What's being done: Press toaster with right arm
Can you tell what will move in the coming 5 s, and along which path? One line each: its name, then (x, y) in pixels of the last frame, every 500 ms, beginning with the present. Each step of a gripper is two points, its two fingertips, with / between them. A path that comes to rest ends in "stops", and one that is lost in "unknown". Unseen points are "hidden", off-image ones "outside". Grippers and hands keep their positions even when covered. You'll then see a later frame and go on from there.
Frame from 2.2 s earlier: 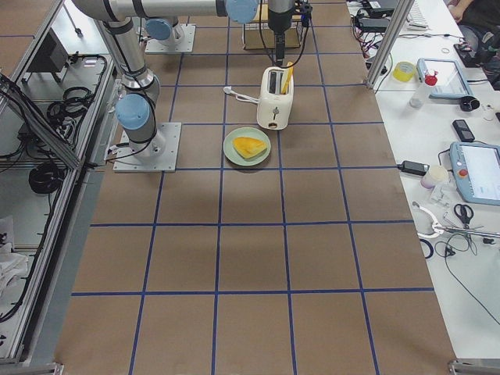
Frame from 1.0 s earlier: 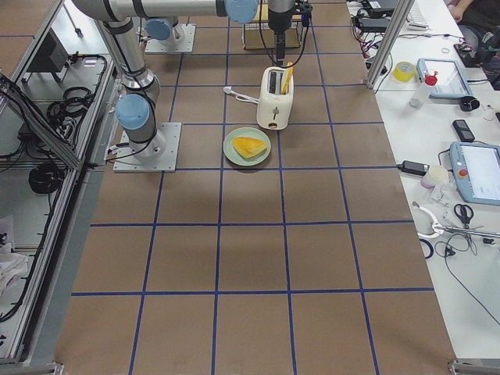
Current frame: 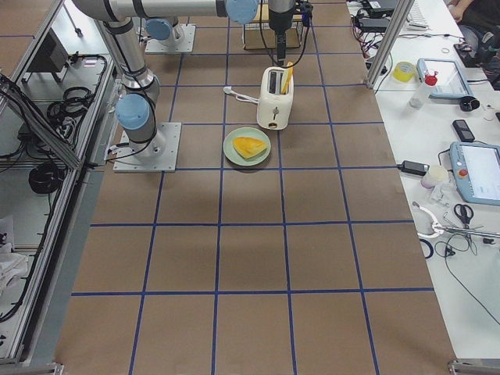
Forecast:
black robot gripper: (280, 65)/(280, 63) (288, 77)/(288, 74) (294, 88)/(296, 86) (299, 98)/(303, 98) (291, 109)/(295, 109) (284, 117)/(288, 117) (280, 115)/(284, 115) (276, 114)/(280, 114) (274, 115)/(277, 115) (274, 118)/(277, 118) (274, 122)/(277, 122)

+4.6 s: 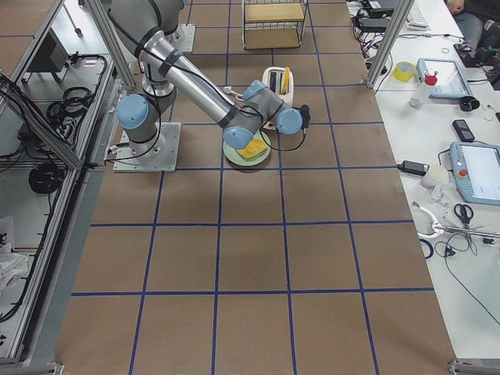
black robot gripper: (274, 119)/(277, 119) (274, 123)/(277, 123) (275, 125)/(278, 125) (276, 125)/(279, 125) (278, 116)/(281, 116) (281, 108)/(284, 108) (283, 95)/(285, 94) (284, 81)/(286, 80) (284, 72)/(286, 71) (284, 66)/(285, 64) (284, 59)/(284, 57)

